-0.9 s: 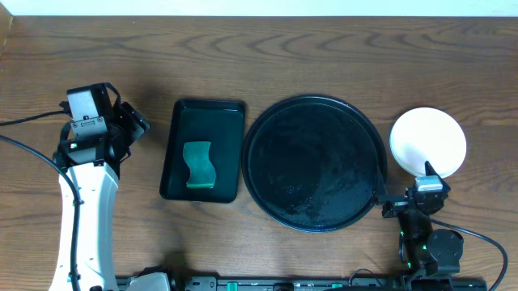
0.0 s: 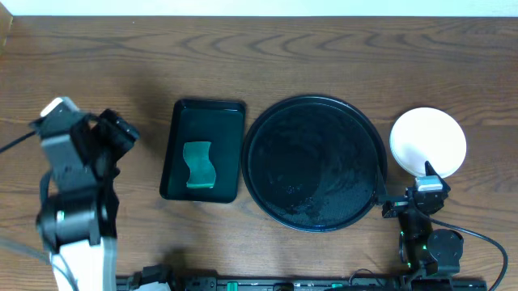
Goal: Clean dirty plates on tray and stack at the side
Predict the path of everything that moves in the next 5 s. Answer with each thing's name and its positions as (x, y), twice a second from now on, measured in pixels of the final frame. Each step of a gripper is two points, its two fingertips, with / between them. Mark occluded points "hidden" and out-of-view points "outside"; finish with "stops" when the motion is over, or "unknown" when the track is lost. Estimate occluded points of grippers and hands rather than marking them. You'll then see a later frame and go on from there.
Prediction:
robot's left gripper: (85, 140)/(114, 114) (61, 158)/(94, 132) (85, 188)/(117, 166) (117, 196)/(147, 180) (108, 157)/(139, 150) (128, 165)/(156, 155) (135, 171)/(165, 161) (138, 167)/(174, 164) stops

